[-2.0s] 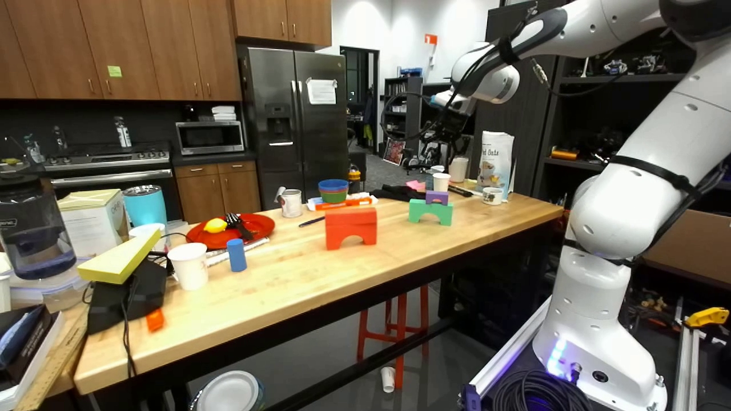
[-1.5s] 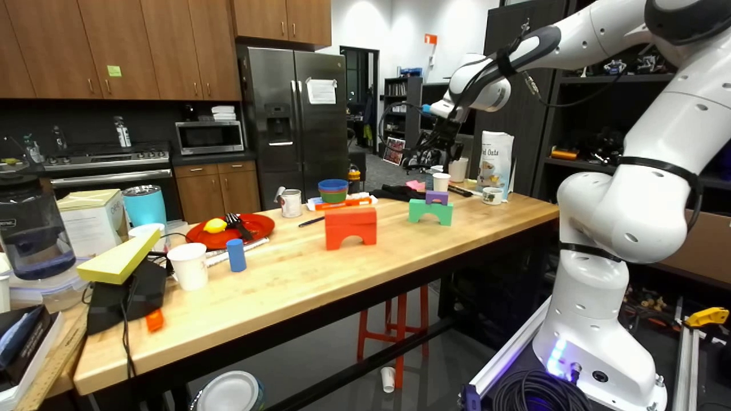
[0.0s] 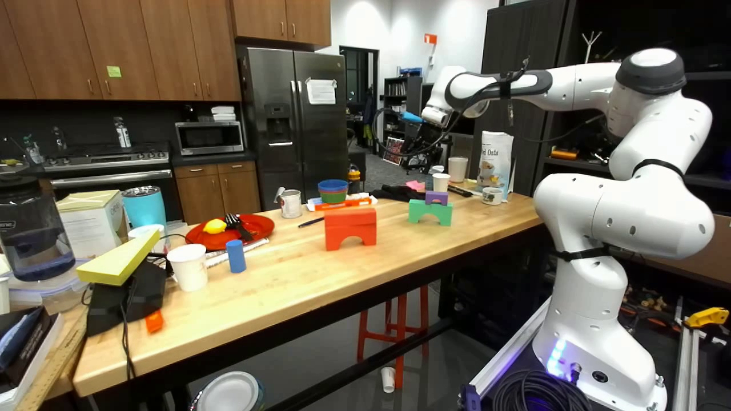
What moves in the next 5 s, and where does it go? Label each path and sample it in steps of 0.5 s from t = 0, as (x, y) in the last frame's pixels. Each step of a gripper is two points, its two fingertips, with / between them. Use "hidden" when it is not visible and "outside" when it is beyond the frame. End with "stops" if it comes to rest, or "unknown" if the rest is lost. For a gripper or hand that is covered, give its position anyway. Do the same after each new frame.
gripper: (404, 168)/(423, 174) (404, 170)/(423, 177) (399, 173)/(417, 173) (397, 177)/(413, 177) (398, 178)/(414, 178) (392, 176)/(408, 179) (389, 173)/(405, 177) (396, 171)/(408, 169) (401, 173)/(406, 165) (402, 173)/(408, 165) (422, 177)/(423, 167)

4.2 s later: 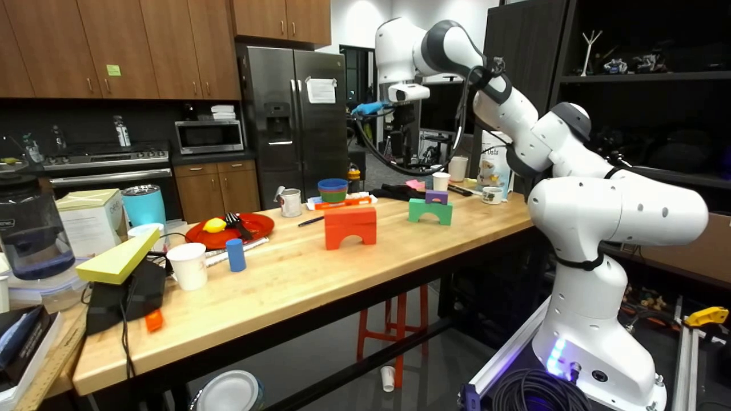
gripper: (402, 173)/(407, 165) (404, 174)/(409, 166) (437, 180)/(437, 168) (444, 195)/(440, 176) (416, 214)/(414, 190) (417, 215)/(415, 190) (417, 215)/(415, 190) (411, 217)/(408, 191) (390, 213)/(384, 187) (369, 175)/(377, 157) (336, 188)/(345, 173)

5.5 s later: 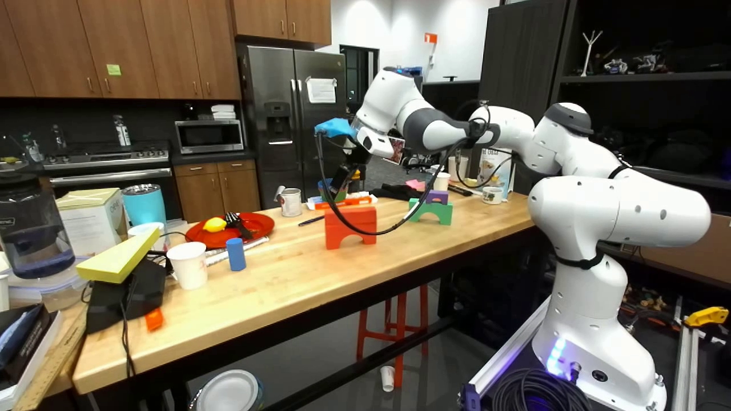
gripper: (330, 200)/(340, 190) (335, 209)/(346, 200) (339, 213)/(348, 200) (340, 217)/(348, 202) (350, 230)/(355, 211) (365, 226)/(368, 204) (368, 218)/(372, 196) (354, 235)/(357, 212) (355, 233)/(358, 211) (381, 228)/(385, 203) (393, 215)/(398, 190)

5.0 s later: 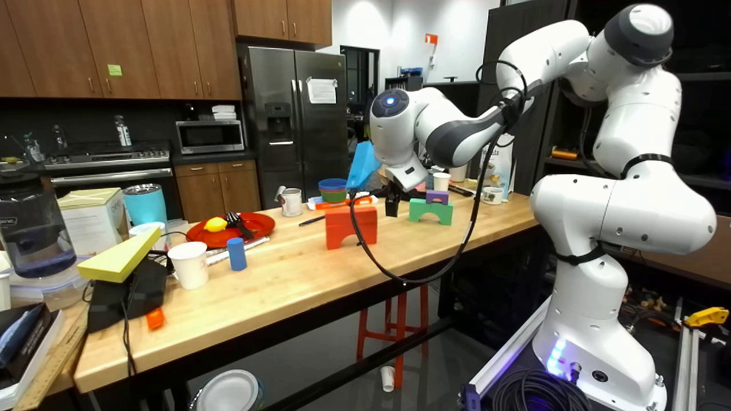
gripper: (393, 215)/(398, 190) (395, 210)/(402, 188) (387, 209)/(391, 186) (380, 206)/(382, 185) (378, 216)/(379, 196) (379, 223)/(379, 202) (384, 217)/(384, 195) (381, 198)/(380, 176) (363, 203)/(360, 181) (365, 209)/(362, 188) (364, 211)/(361, 190)

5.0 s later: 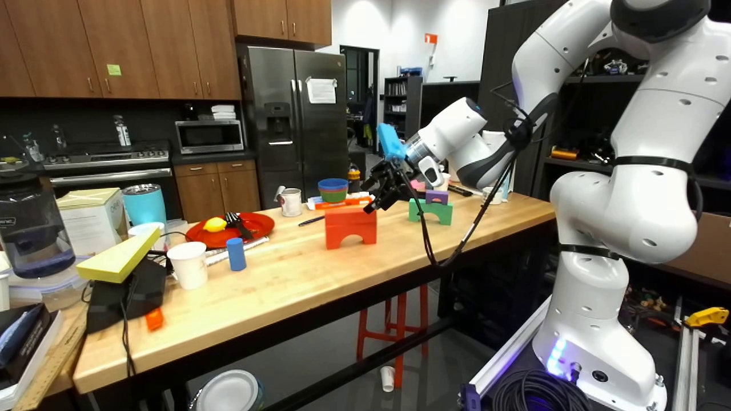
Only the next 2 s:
gripper: (364, 211)/(361, 190) (365, 228)/(359, 204) (367, 236)/(360, 209) (365, 233)/(357, 205) (360, 220)/(354, 191)

